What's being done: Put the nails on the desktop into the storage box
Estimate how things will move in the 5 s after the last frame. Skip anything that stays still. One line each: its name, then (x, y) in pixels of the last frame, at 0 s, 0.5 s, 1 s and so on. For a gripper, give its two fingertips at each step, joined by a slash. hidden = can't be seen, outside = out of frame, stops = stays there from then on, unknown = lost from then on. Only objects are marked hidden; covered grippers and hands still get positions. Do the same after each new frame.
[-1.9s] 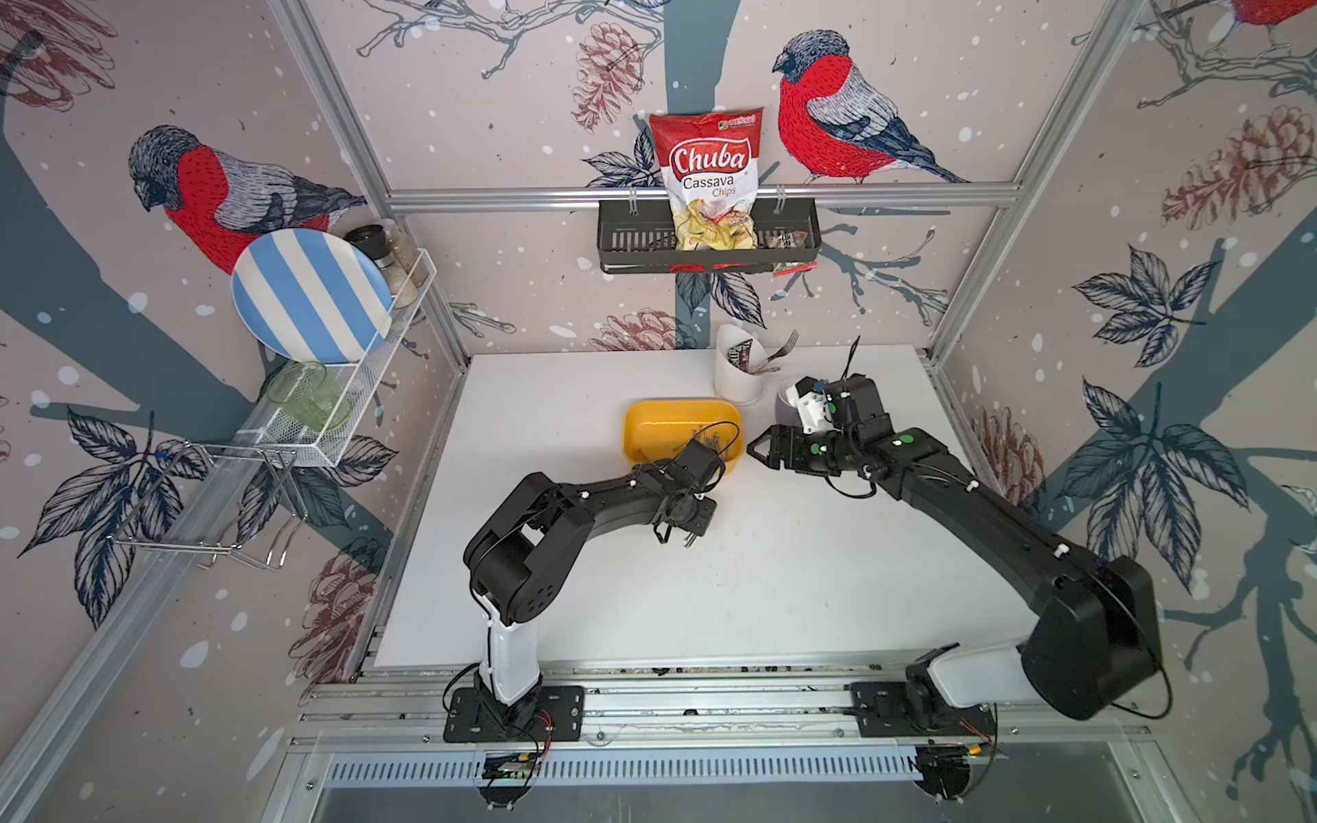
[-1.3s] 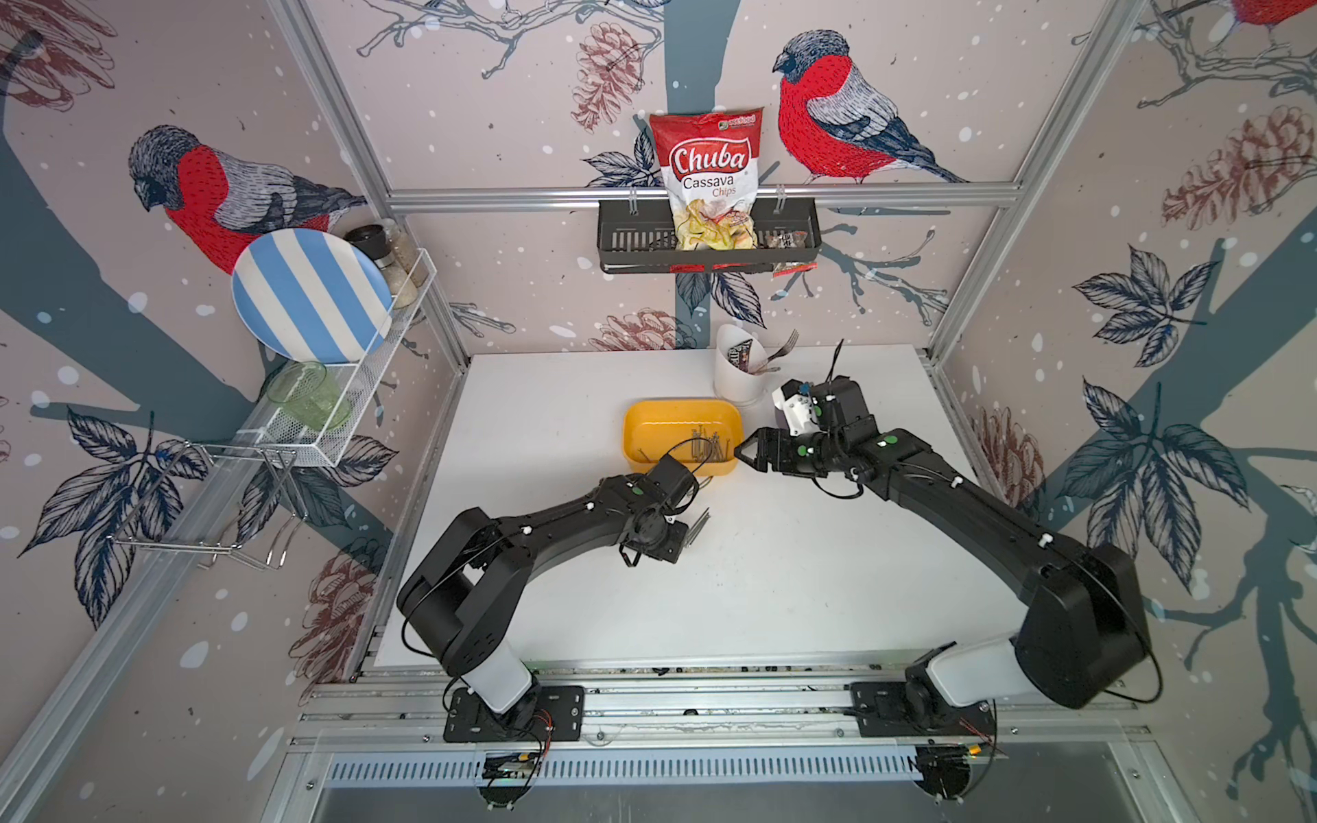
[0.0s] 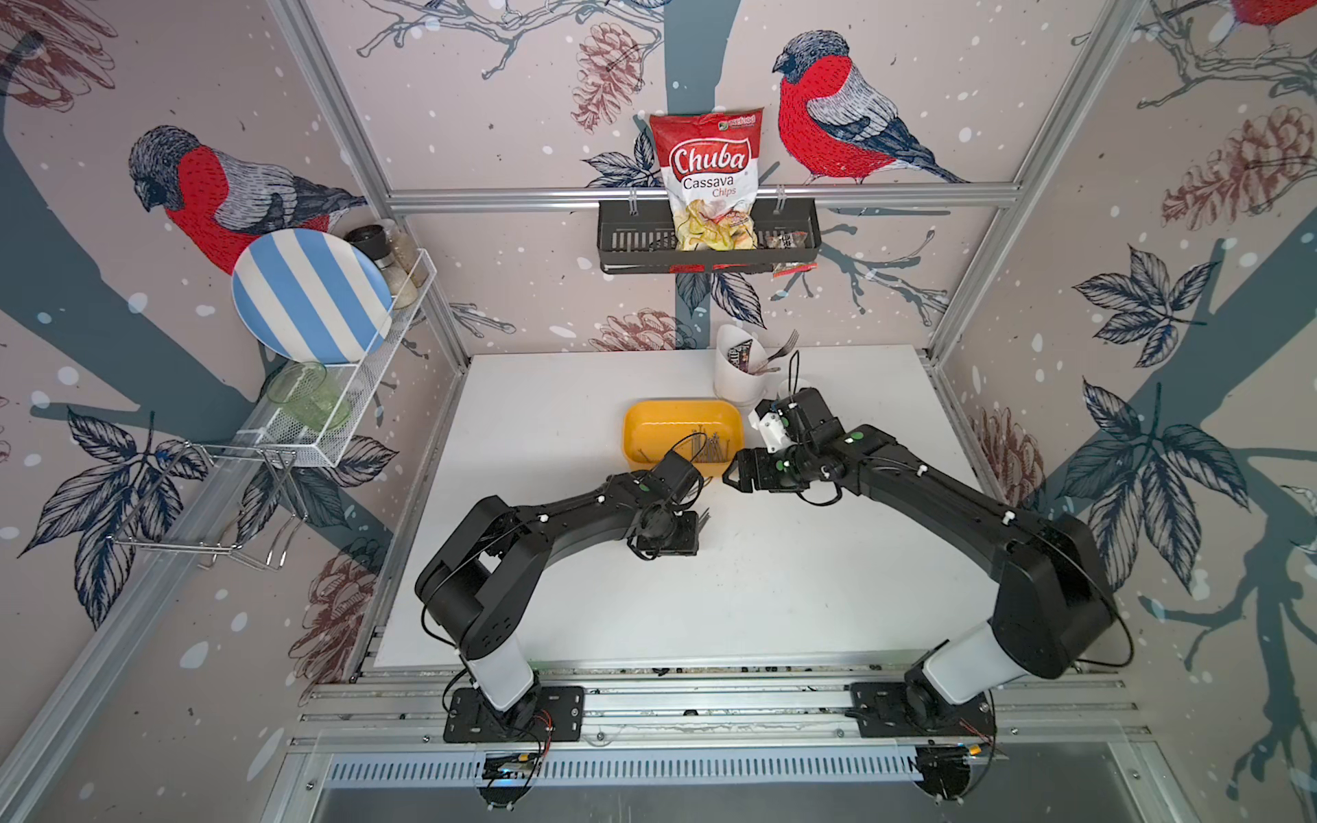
thin steel nail: (700, 527) hidden hidden (714, 541) (728, 556) (728, 556) (728, 556) (728, 556) (728, 556) (728, 556) hidden
thin steel nail: (700, 523) hidden hidden (714, 533) (737, 540) (736, 535) (734, 523) (736, 510) (745, 496) hidden hidden
left gripper: (694, 551)/(696, 533) (692, 551)/(697, 538) (690, 553)/(696, 541) (687, 553)/(694, 541) (680, 552)/(686, 541) (655, 537)/(659, 531) (676, 484)/(680, 478) (692, 454)/(696, 446) (697, 456)/(703, 443) (689, 467)/(692, 449) (665, 499)/(667, 480)
right gripper: (722, 477)/(741, 492) (724, 482)/(743, 495) (728, 482)/(745, 496) (728, 481)/(745, 496) (728, 481)/(745, 496) (727, 479)/(744, 494) (732, 469)/(750, 486) (738, 465)/(756, 483) (746, 471)/(764, 488) (730, 511)/(747, 525) (718, 553)/(733, 567)

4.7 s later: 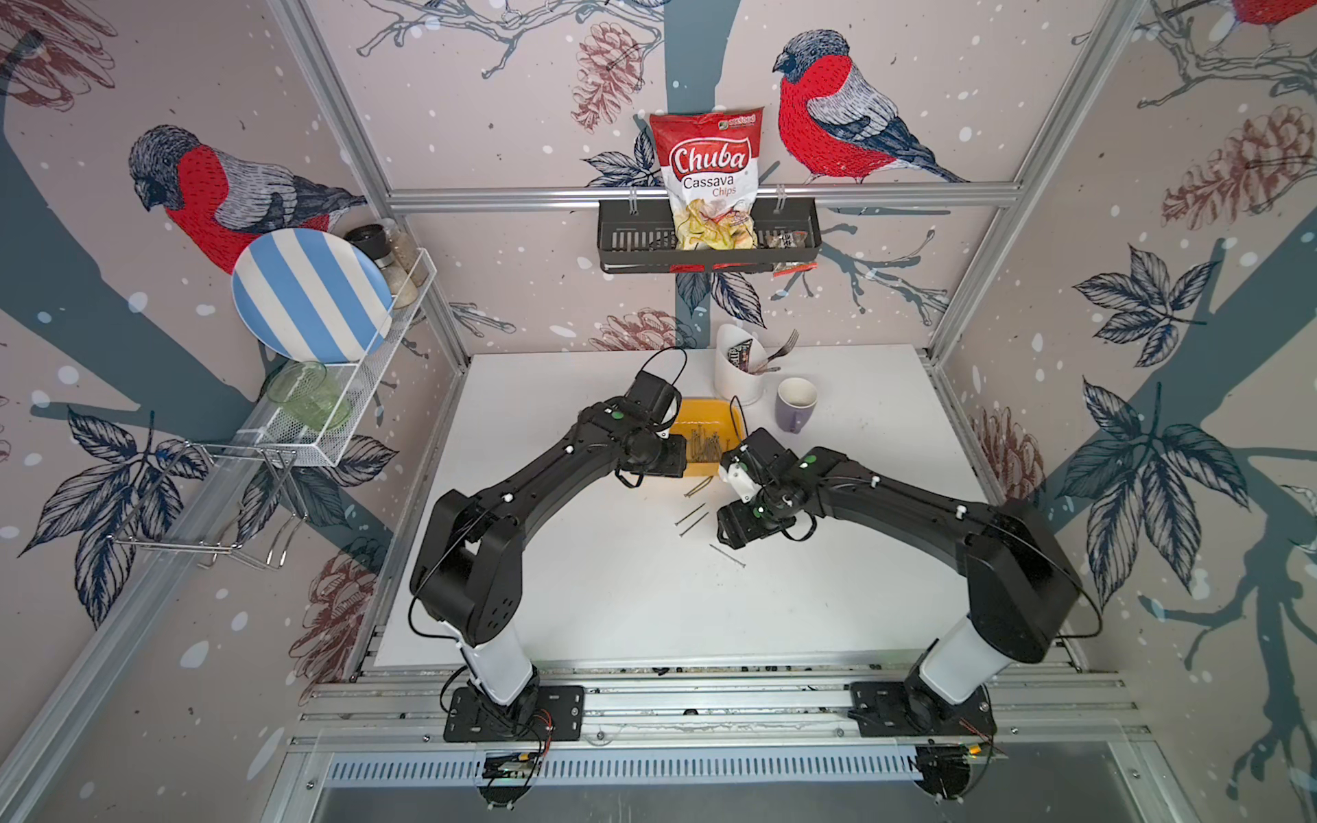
thin steel nail: (728, 556) hidden hidden hidden hidden hidden hidden (714, 446) stops
left gripper: (681, 473)/(683, 453) (654, 516)/(656, 498) (654, 521)/(656, 502) (654, 523)/(656, 504) (654, 526)/(656, 506) (655, 525)/(657, 505) (656, 523)/(658, 504) (656, 521)/(658, 502) (668, 528)/(672, 511) (682, 539)/(687, 521) (684, 538)/(688, 521)
right gripper: (718, 537)/(733, 549) (718, 564)/(733, 578) (726, 570)/(737, 580) (719, 551)/(728, 561) (711, 533)/(720, 541) (711, 504)/(719, 511) (711, 472)/(720, 479) (712, 440)/(720, 446) (747, 446)/(761, 457) (786, 477)/(801, 487) (783, 477)/(797, 486)

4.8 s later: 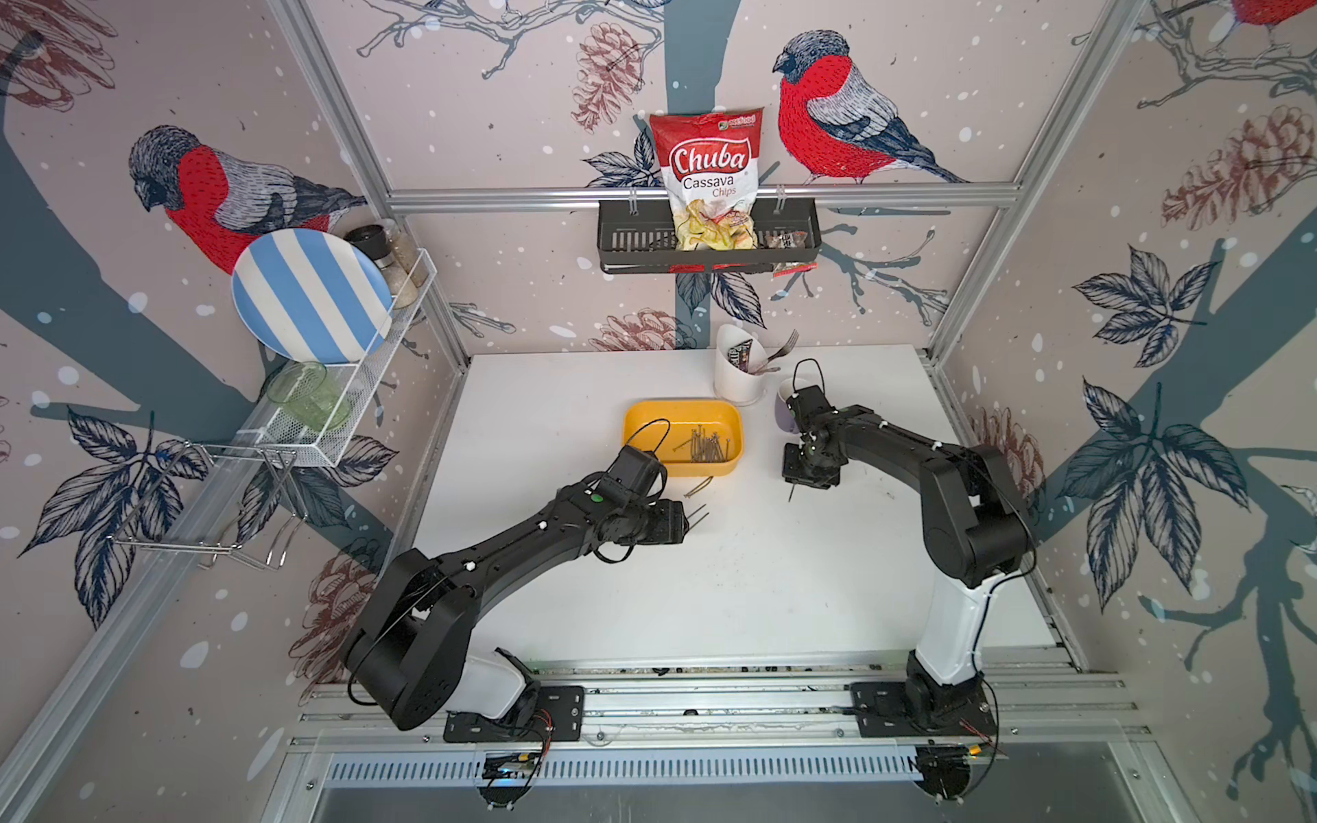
thin steel nail: (792, 486) (793, 486) (788, 481) (772, 461) (735, 439) (711, 439) stops
left gripper: (683, 539)/(687, 521) (686, 536)/(690, 520) (691, 532)/(695, 516) (691, 529)/(695, 513) (669, 532)/(673, 514) (659, 535)/(663, 516) (654, 541)/(661, 525) (654, 545)/(658, 527) (679, 551)/(683, 535) (687, 556)/(693, 535) (697, 551)/(703, 529)
right gripper: (784, 477)/(798, 486) (782, 477)/(796, 485) (782, 473)/(790, 477) (768, 450)/(774, 454) (730, 425)/(736, 430) (705, 427)/(711, 431) (698, 440)/(710, 446) (700, 434)/(712, 440) (722, 418)/(737, 428) (747, 440)/(764, 457) (755, 447)/(773, 465)

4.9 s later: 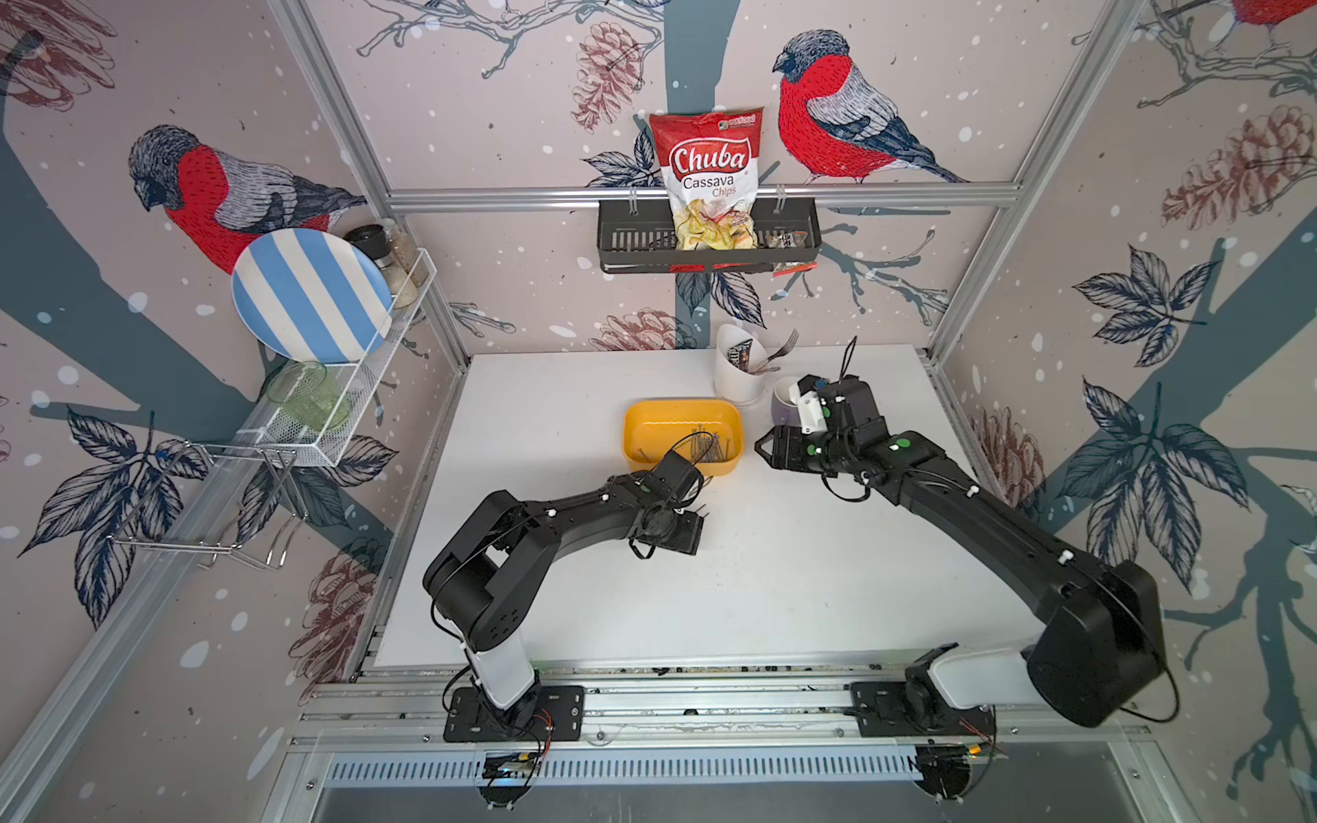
left gripper: (696, 551)/(702, 529) (702, 551)/(710, 531) (709, 551)/(719, 533) (716, 553)/(725, 538) (717, 555)/(725, 544) (709, 546)/(714, 538) (690, 504)/(693, 495) (691, 459)/(693, 451) (696, 447)/(698, 440) stops
right gripper: (755, 446)/(774, 465) (753, 447)/(772, 467) (751, 448)/(770, 469) (751, 450)/(770, 469) (749, 450)/(768, 469) (745, 446)/(766, 467) (742, 450)/(764, 471) (738, 455)/(761, 479) (742, 457)/(766, 491) stops

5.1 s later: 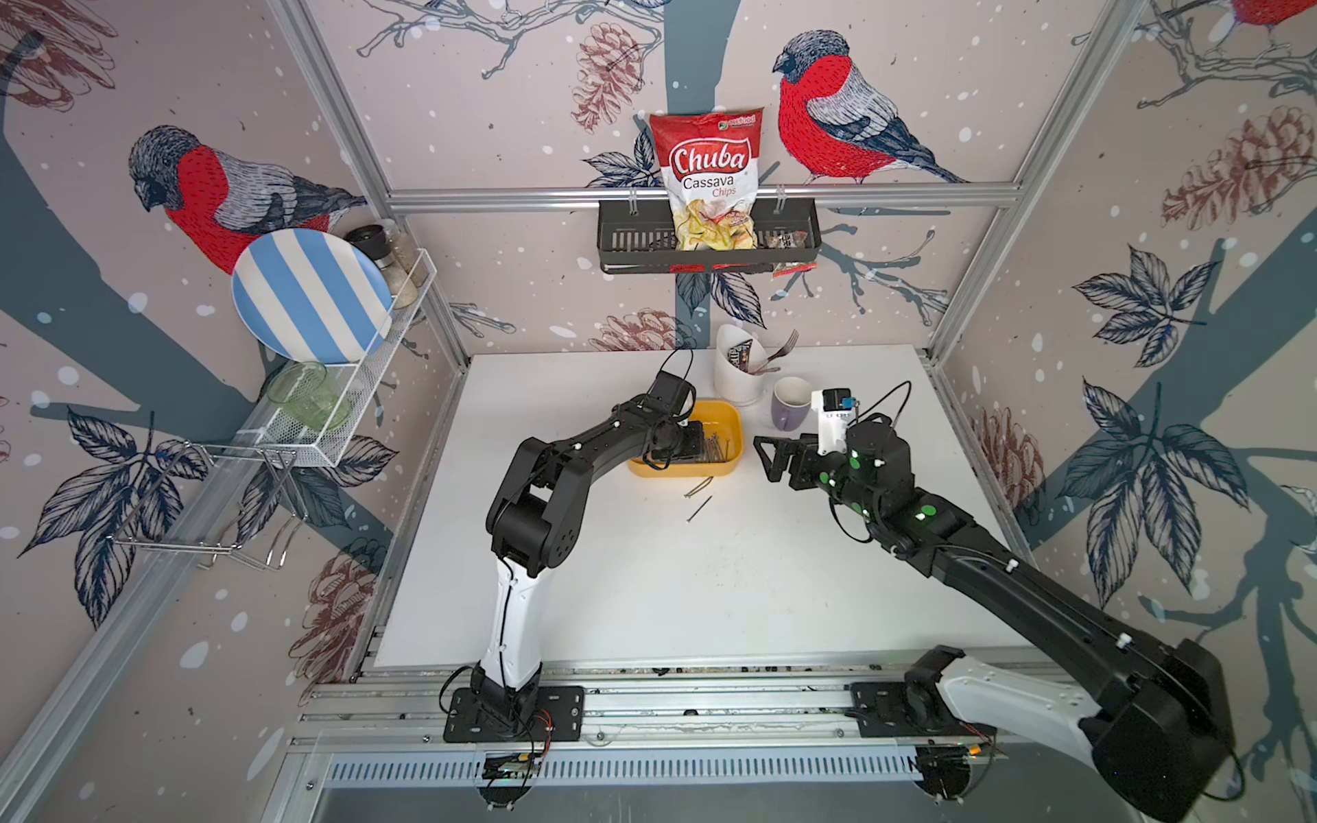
thin steel nail: (700, 508) (700, 508) (700, 508) (700, 508) (700, 508) hidden hidden hidden hidden hidden (698, 477)
left gripper: (700, 455)/(704, 440) (694, 446)/(696, 430) (689, 521)/(694, 502) (692, 547)/(699, 525) (695, 540)/(704, 519) (695, 537)/(706, 518) (700, 535)/(709, 521) (704, 532)/(712, 521) (704, 540)/(708, 532) (684, 523)/(688, 515) (693, 495)/(694, 488)
right gripper: (753, 440)/(774, 481) (770, 426)/(786, 457) (753, 441)/(773, 469) (745, 449)/(767, 475) (743, 450)/(766, 475) (744, 448)/(766, 472) (748, 444)/(770, 469) (754, 440)/(777, 464) (766, 433)/(787, 457) (749, 443)/(774, 463) (715, 453)/(738, 471)

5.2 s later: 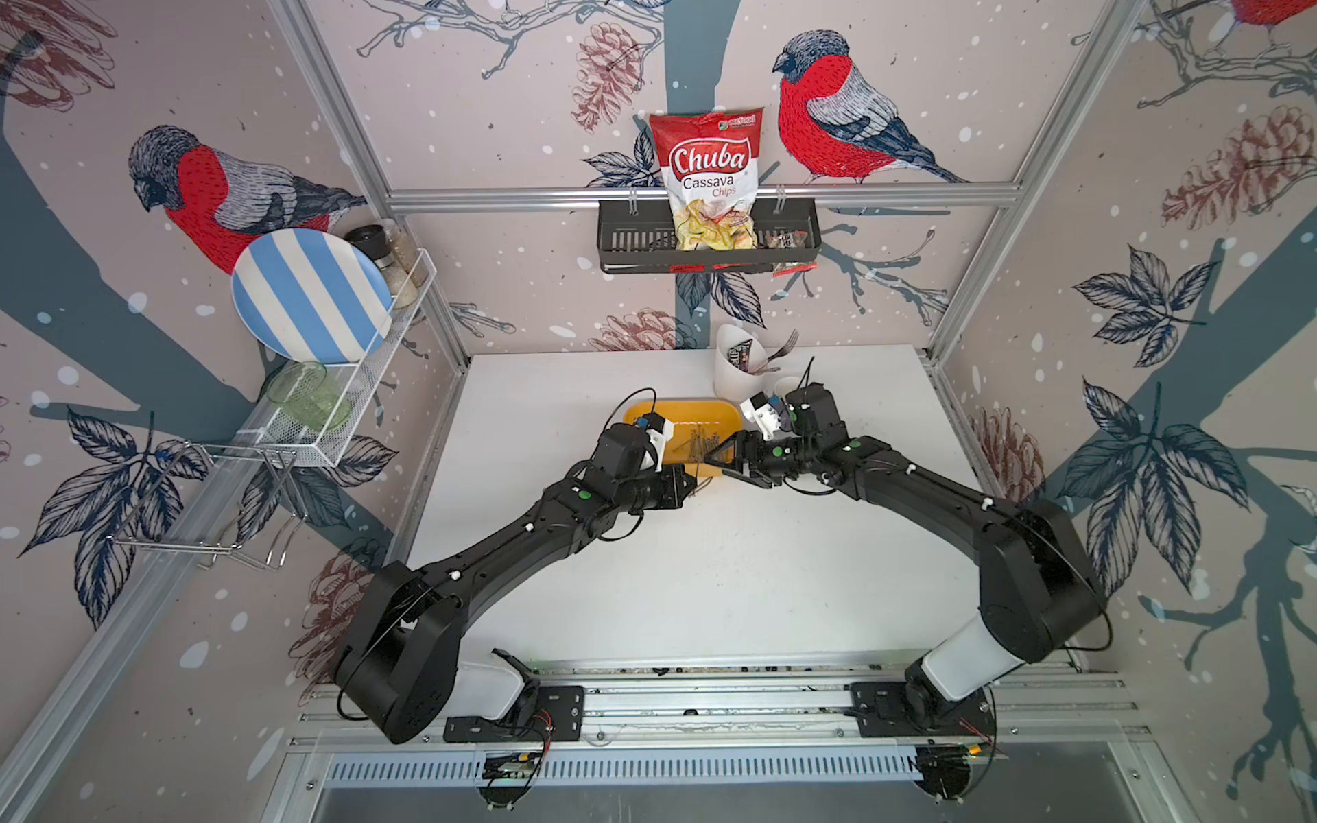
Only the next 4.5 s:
thin steel nail: (698, 477) (698, 477) (697, 477) (697, 467) (699, 437) (702, 433) (703, 443) (702, 444) hidden hidden
left gripper: (696, 486)/(696, 479) (696, 488)/(696, 482) (696, 489)/(696, 483) (696, 487)/(700, 474) (674, 489)/(682, 470) (659, 495)/(668, 477) (658, 500)/(667, 484) (675, 514)/(685, 498) (684, 513)/(694, 495) (692, 511)/(702, 493)
right gripper: (704, 457)/(726, 473) (694, 460)/(716, 474) (687, 463)/(705, 473) (690, 456)/(699, 461) (695, 420)/(701, 425) (700, 416)/(708, 422) (704, 423)/(713, 431) (712, 414)/(724, 422) (729, 414)/(743, 425) (746, 414)/(762, 429)

